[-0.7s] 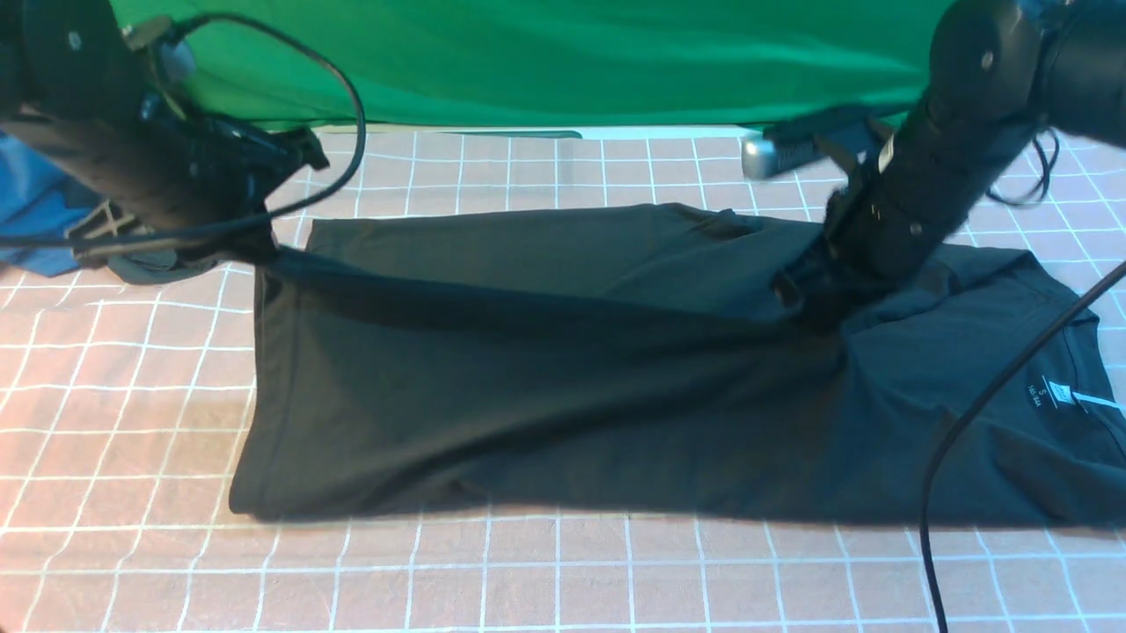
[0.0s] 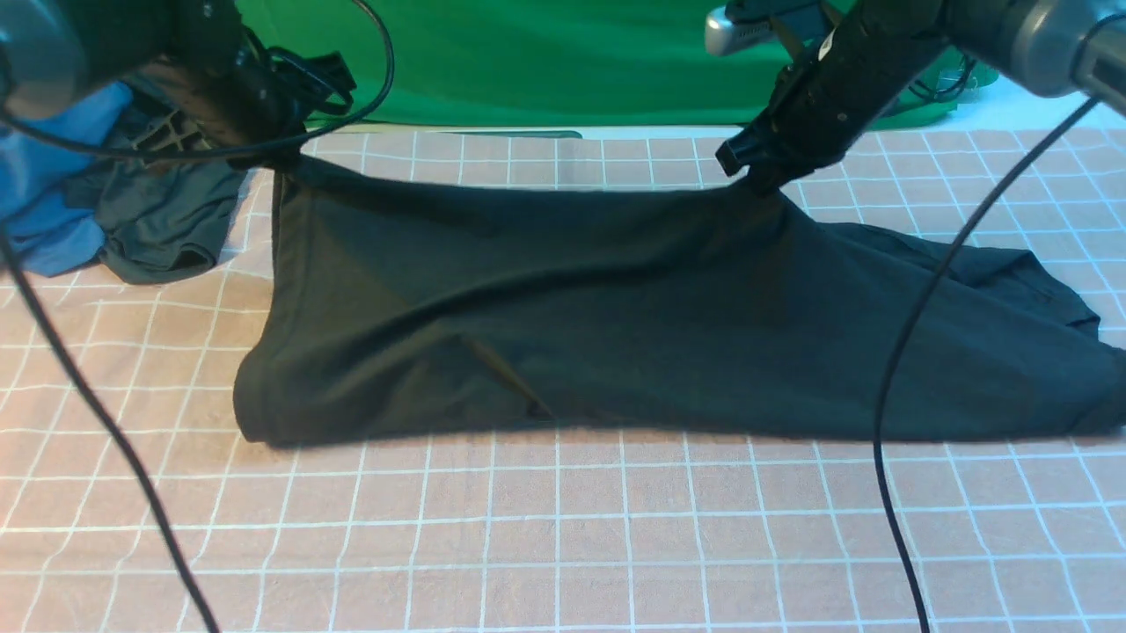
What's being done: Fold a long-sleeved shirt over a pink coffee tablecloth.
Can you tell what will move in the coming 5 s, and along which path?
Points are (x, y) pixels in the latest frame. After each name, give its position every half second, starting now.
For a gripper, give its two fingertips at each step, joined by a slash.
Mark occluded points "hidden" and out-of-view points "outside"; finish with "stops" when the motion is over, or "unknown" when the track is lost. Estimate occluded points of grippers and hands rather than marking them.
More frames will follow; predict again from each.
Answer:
robot's left gripper: (287, 156)/(290, 154) (300, 153)/(303, 152) (273, 157)/(310, 145) (438, 230)/(439, 229) (469, 390)/(470, 390) (455, 387)/(457, 387) stops
robot's right gripper: (754, 180)/(760, 178) (729, 163)/(735, 160) (750, 156)/(787, 134) (1018, 193)/(1022, 192) (971, 233)/(975, 233) (927, 251)/(931, 251) (930, 300)/(933, 299) (902, 281)/(920, 279) (891, 228)/(926, 223) (879, 277)/(914, 272) (905, 216)/(910, 215)

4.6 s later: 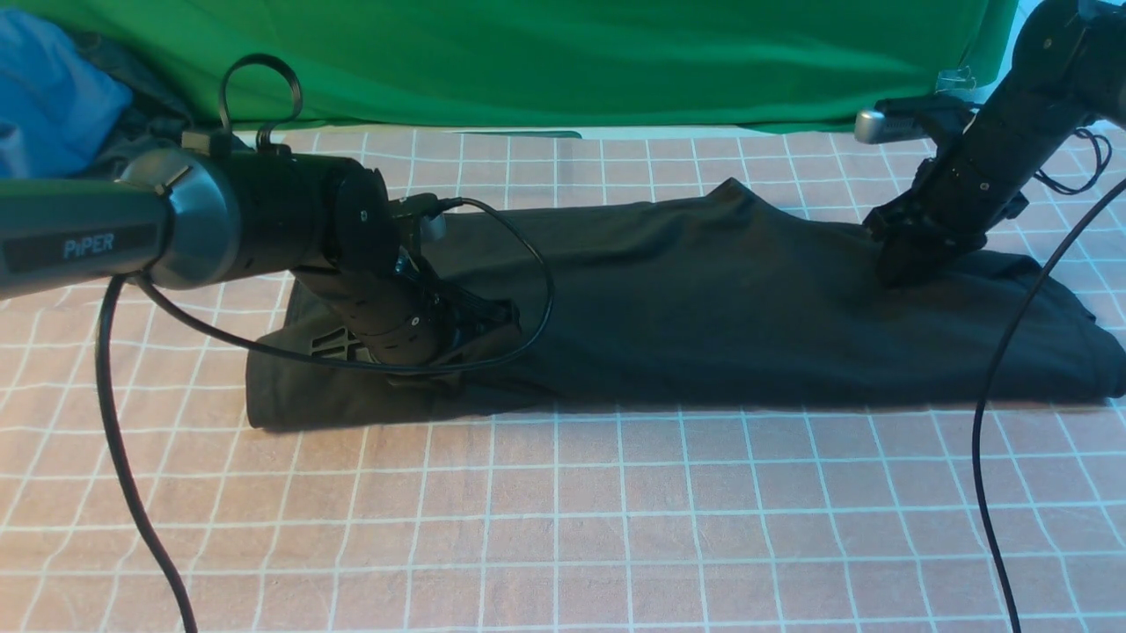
dark long-sleeved shirt: (665, 316) (662, 314) (658, 312) (655, 310) (651, 307) (648, 305) (644, 303) (641, 300) (637, 298) stops
robot's left gripper: (455, 381)/(457, 381) (455, 379)/(457, 379) (454, 380)/(456, 380) (456, 381)/(457, 381) (455, 383)/(457, 383) (433, 272)/(434, 272) (275, 183)/(281, 179) (288, 238)/(348, 215) (321, 217)/(327, 216) (279, 142)/(285, 140) (259, 175)/(301, 161)
robot's right gripper: (881, 278)/(904, 274) (908, 199)/(914, 198) (913, 185)/(942, 178) (845, 237)/(849, 236) (909, 232)/(913, 231) (897, 154)/(902, 154) (834, 179)/(839, 177) stops

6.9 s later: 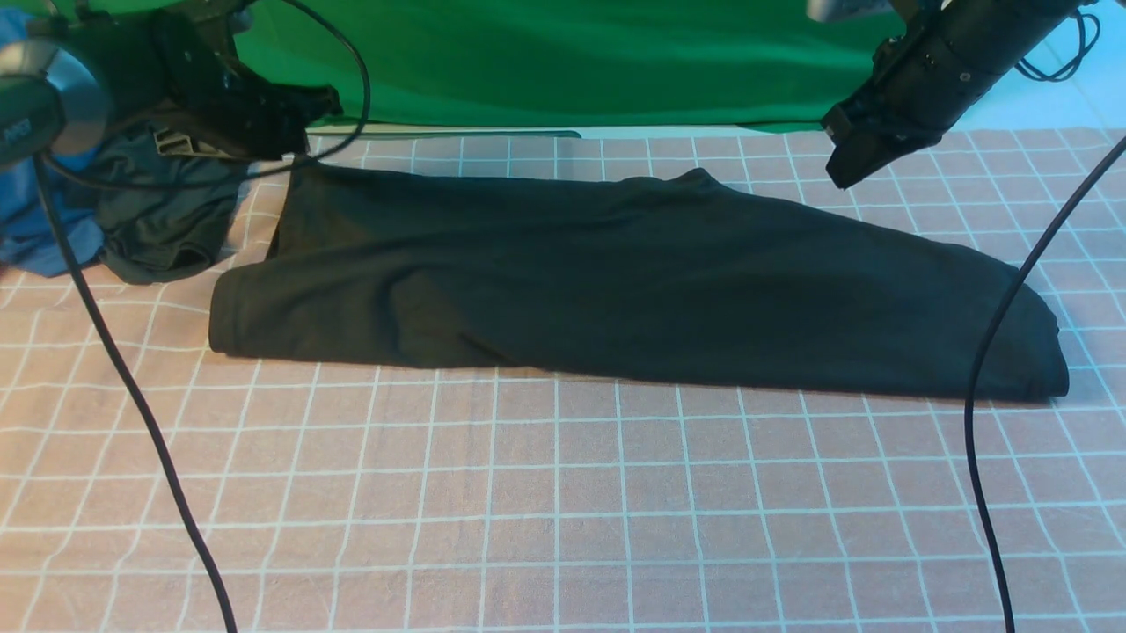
dark long-sleeved shirt: (623, 287) (623, 289) (623, 292) (623, 294) (623, 297) (623, 300) (623, 302) (623, 305) (622, 309) (621, 316) (620, 322)
robot's left gripper: (286, 145)/(310, 139) (391, 261)/(402, 258) (374, 295)/(376, 295) (472, 284)/(473, 284) (387, 376)/(388, 375) (347, 325)/(348, 325) (309, 335)/(311, 334) (263, 347)/(265, 347) (249, 277)/(250, 277) (429, 325)/(431, 324) (432, 362)/(434, 362)
robot's right gripper: (833, 174)/(839, 172) (833, 176)/(840, 175) (843, 172)/(850, 171) (746, 227)/(753, 225) (773, 346)/(779, 344) (727, 331)/(734, 328) (760, 342)/(767, 340) (759, 341)/(767, 339) (777, 308)/(786, 305) (822, 331)/(831, 327) (943, 347)/(955, 346)

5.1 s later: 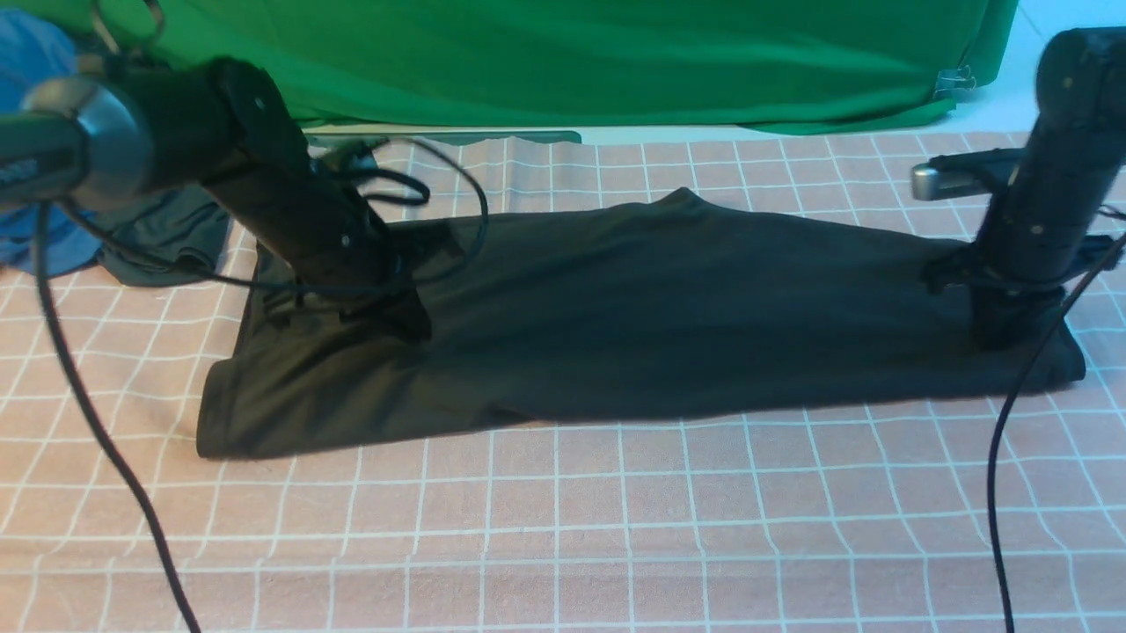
dark long-sleeved shirt: (619, 324) (619, 324) (619, 324) (619, 324) (619, 324) (619, 324) (619, 324) (619, 324) (619, 324) (715, 319) (719, 297)
robot's left gripper: (424, 333)/(425, 332) (522, 378)/(523, 377) (578, 357)/(579, 356) (446, 374)/(448, 374) (446, 375)/(447, 374) (410, 290)/(412, 290) (262, 202)/(265, 201) (219, 433)/(221, 433) (219, 439)/(222, 439) (219, 438)/(221, 437) (211, 389)/(213, 388)
robot's right gripper: (974, 342)/(988, 340) (986, 316)/(1003, 314) (981, 317)/(998, 315) (749, 235)/(752, 234) (642, 219)/(645, 218) (715, 185)/(719, 184) (1078, 202)/(1095, 202) (1021, 304)/(1098, 308) (1007, 338)/(1059, 340) outside (1113, 12)/outside

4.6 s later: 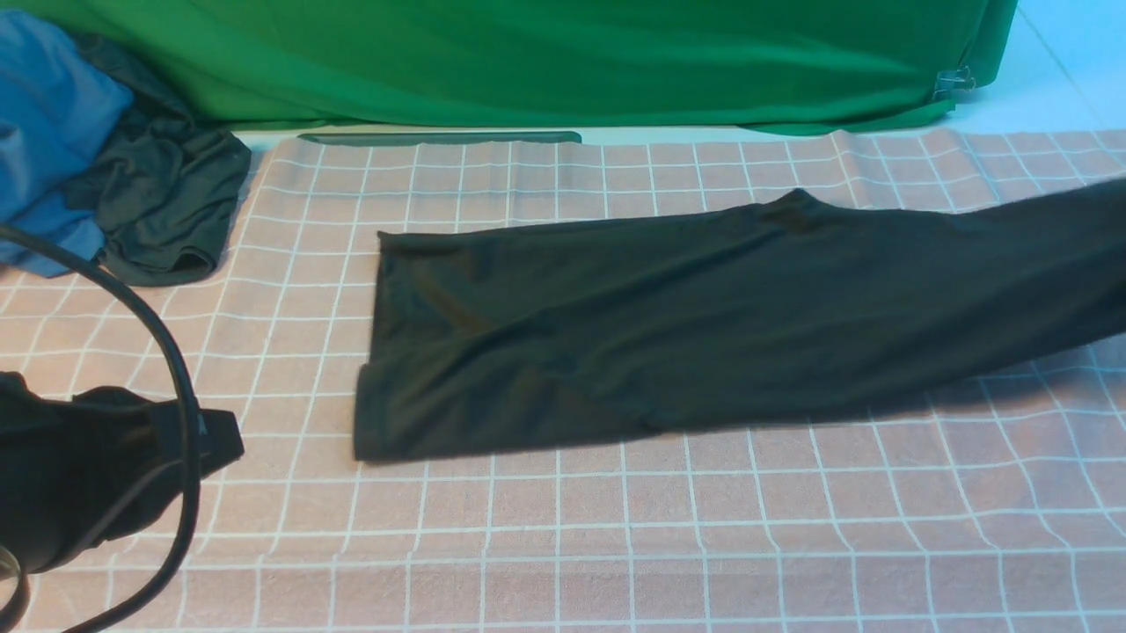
dark long-sleeved shirt: (739, 318) (714, 292) (630, 318) (590, 334) (588, 337) stops
robot's left gripper: (219, 438)/(221, 437) (209, 379)/(211, 378) (207, 364)/(209, 363) (211, 373)/(213, 372) (212, 383)/(214, 382) (217, 429)/(219, 428) (216, 427)/(218, 427) (216, 426)/(218, 425) (216, 414)/(218, 413) (285, 390)/(287, 389) (426, 325)/(428, 325)
robot's right gripper: outside outside (578, 69)/(590, 68) (421, 236)/(433, 235) (352, 292)/(402, 287) (558, 283)/(562, 282) (505, 403)/(509, 401) (433, 346)/(437, 344) (369, 344)/(373, 342) (571, 180)/(575, 178) (765, 380)/(768, 378)

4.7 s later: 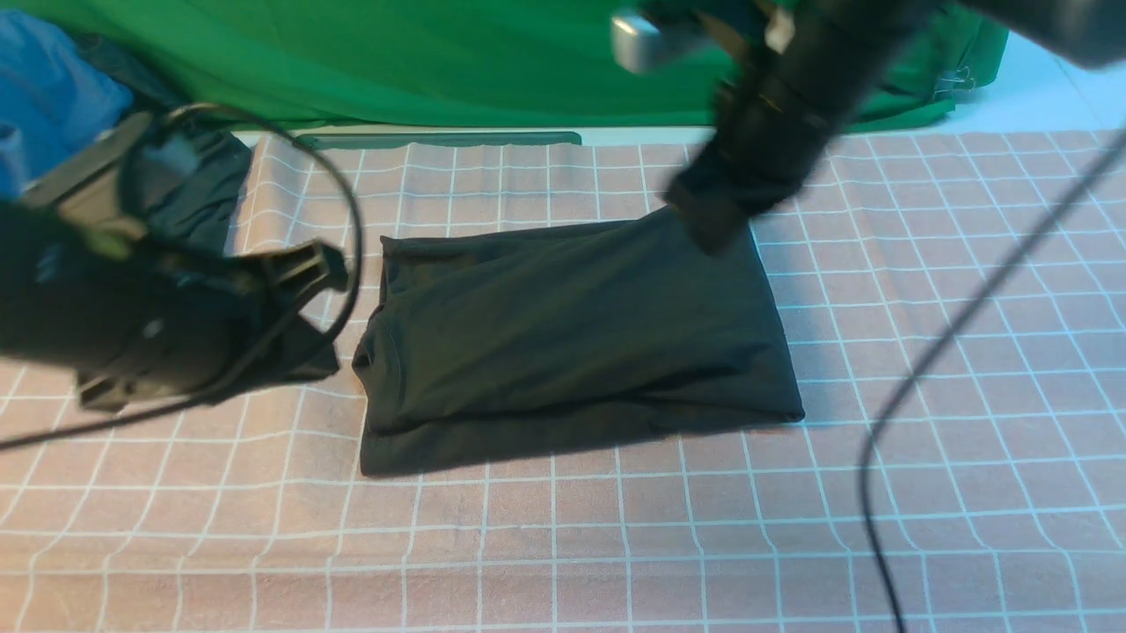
robot's left gripper: (319, 360)/(321, 359) (455, 312)/(457, 311) (424, 373)/(425, 372) (411, 316)/(413, 316) (431, 330)/(432, 330) (339, 216)/(341, 215) (150, 208)/(152, 207) (102, 396)/(104, 395) (81, 340)/(83, 339) (71, 338)/(73, 337) (69, 338)/(71, 337)
robot's right gripper: (696, 239)/(700, 237) (727, 361)/(730, 359) (729, 401)/(732, 399) (769, 340)/(772, 339) (724, 379)/(728, 378) (824, 303)/(828, 301) outside outside outside outside outside

